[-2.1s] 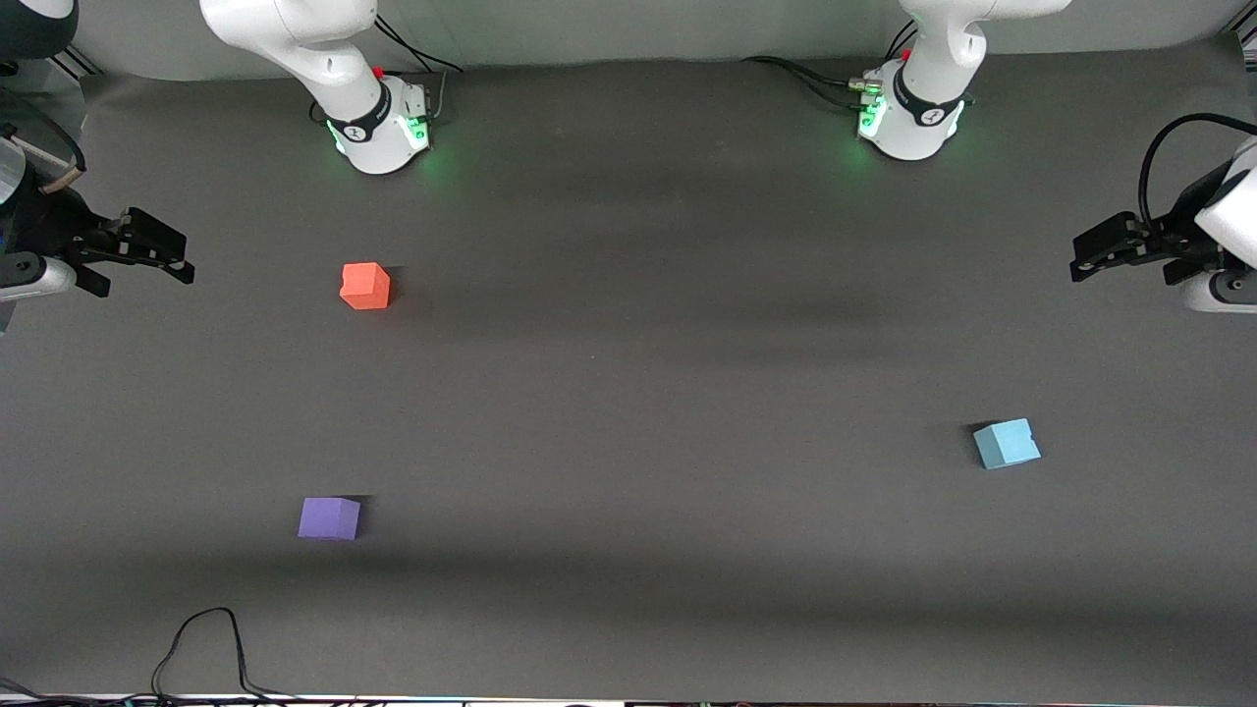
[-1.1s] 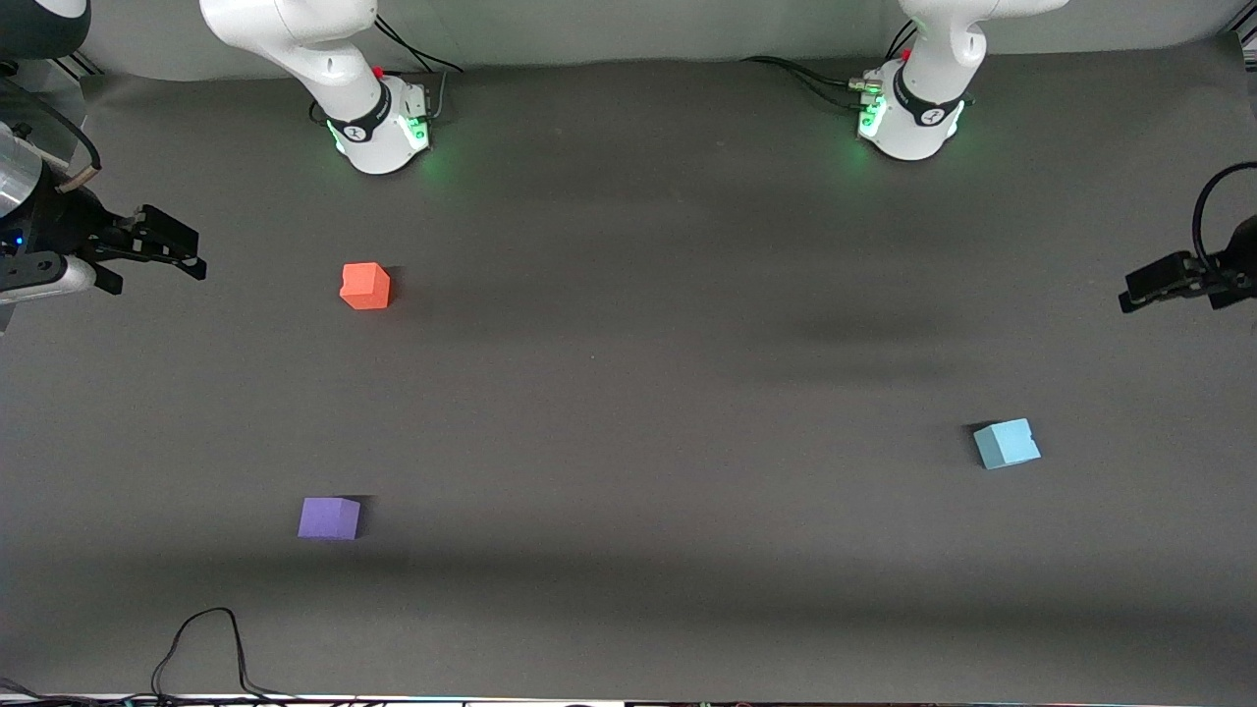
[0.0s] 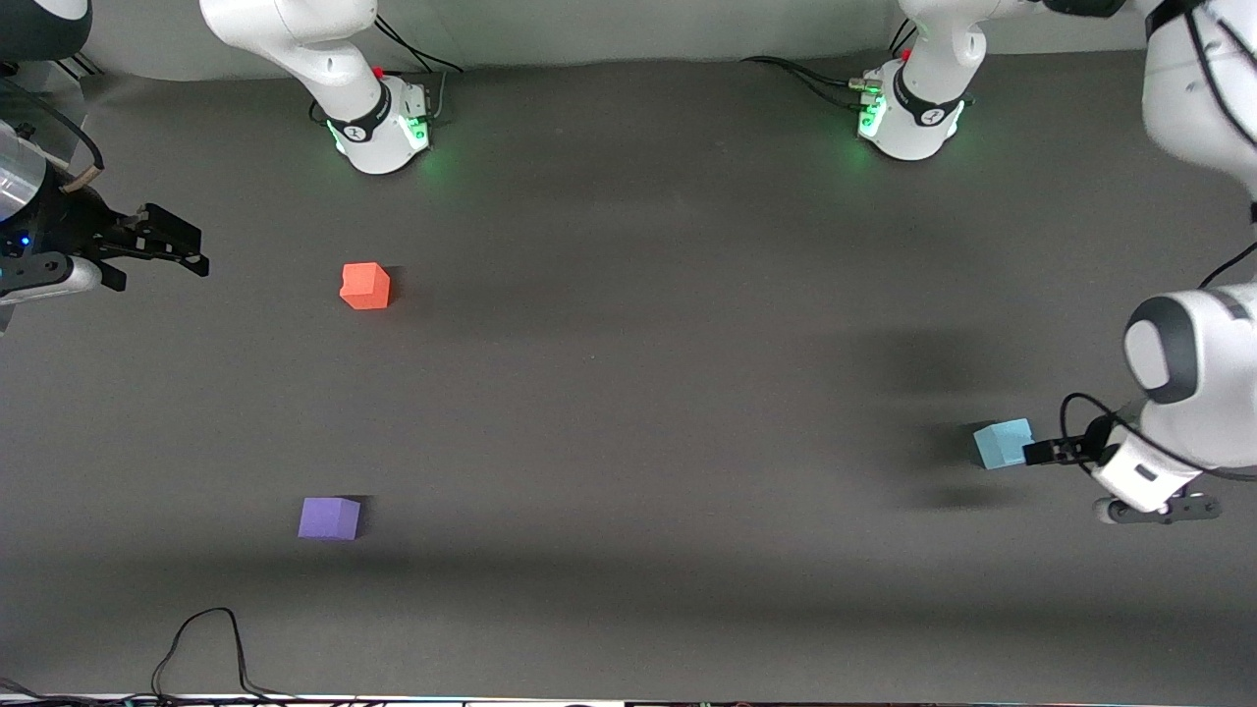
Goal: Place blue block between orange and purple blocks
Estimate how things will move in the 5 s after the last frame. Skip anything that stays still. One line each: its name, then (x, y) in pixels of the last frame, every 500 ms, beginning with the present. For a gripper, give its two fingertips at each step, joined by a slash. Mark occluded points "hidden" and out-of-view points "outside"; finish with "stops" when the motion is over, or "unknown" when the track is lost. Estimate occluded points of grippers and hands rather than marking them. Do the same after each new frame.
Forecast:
light blue block: (1008, 444) (1008, 444) (1008, 444) (1037, 444) (980, 425) hidden (661, 360) (610, 384) stops
robot's left gripper: (1029, 458)/(1090, 454) (994, 455)/(1049, 450) (990, 445)/(1033, 439) (1024, 443)/(1057, 438) (1004, 427)/(1045, 425) (744, 362)/(781, 361) (604, 363)/(634, 362) (594, 378)/(621, 377) (583, 381)/(636, 377) (718, 392)/(789, 384) (1005, 365)/(1083, 364)
robot's right gripper: (128, 283)/(204, 270) (132, 282)/(207, 268) (134, 281)/(208, 267) (136, 280)/(211, 266) (137, 280)/(211, 266) (137, 280)/(212, 266) (138, 280)/(212, 266) (139, 281)/(213, 266) (139, 281)/(213, 266) (162, 279)/(235, 262) (342, 249)/(415, 228)

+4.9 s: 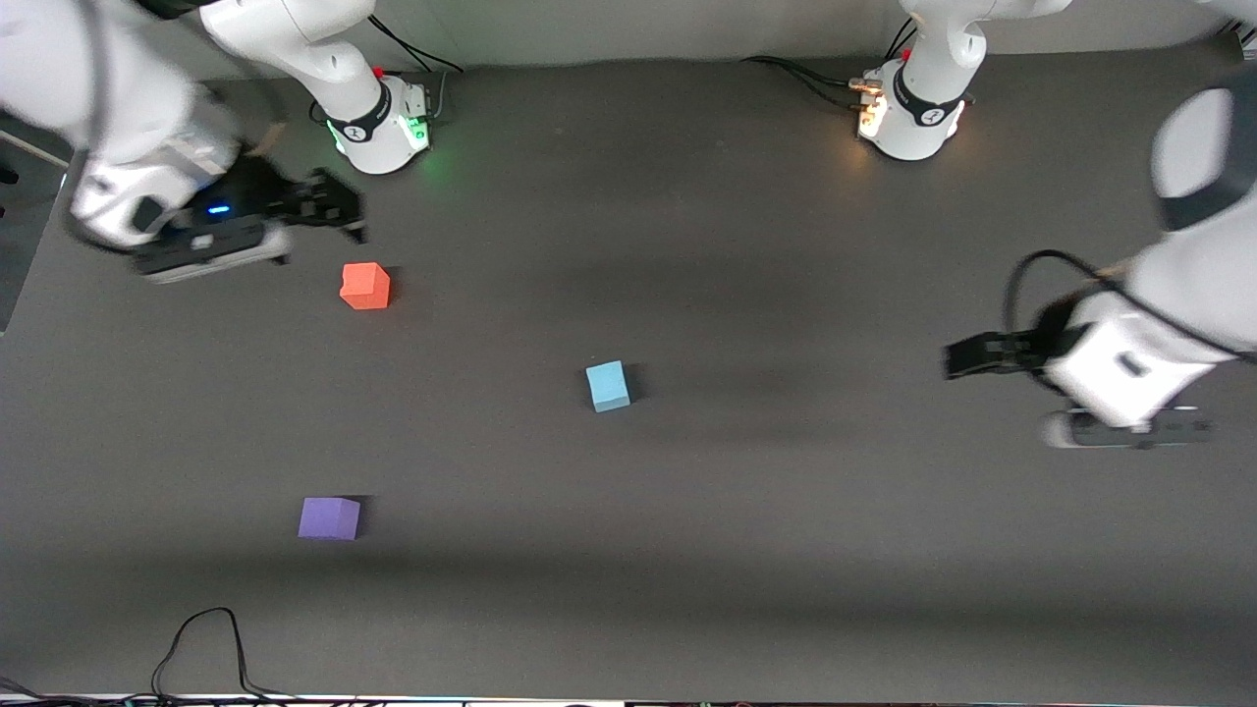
light blue block: (609, 387) (609, 387) (609, 387) (609, 387) (609, 387) (609, 387) (609, 387) (599, 396) (544, 361) (428, 351) (308, 343)
robot's left gripper: (953, 370)/(1031, 367) (1091, 337)/(1175, 336) (1085, 326)/(1171, 325) (1108, 309)/(1199, 308) (1096, 295)/(1186, 295) (1092, 292)/(1181, 292) (1083, 282)/(1171, 284) (1076, 281)/(1163, 284) stops
robot's right gripper: (289, 256)/(360, 237) (476, 243)/(547, 227) (550, 254)/(616, 242) (570, 317)/(628, 306) (581, 365)/(633, 355) (580, 385)/(630, 376) (590, 388)/(622, 382) (582, 397)/(612, 391) (525, 359)/(562, 352) (437, 342)/(479, 335) (247, 355)/(288, 346)

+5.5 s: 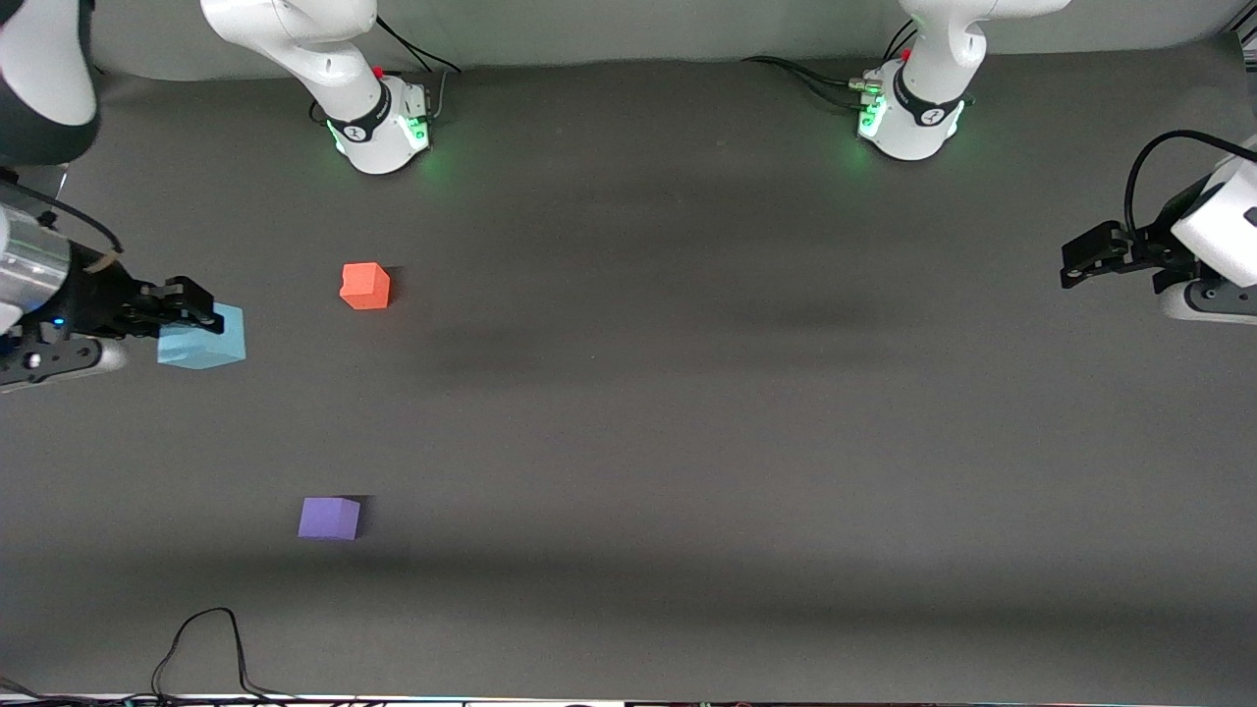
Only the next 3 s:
light blue block: (200, 336) (256, 364) (310, 388) (344, 400) stops
robot's right gripper: (181, 335)/(220, 326) (226, 355)/(260, 350) (298, 384)/(327, 381) (332, 401)/(359, 398) (316, 398)/(364, 393) (249, 351)/(307, 339) (150, 297)/(222, 279)

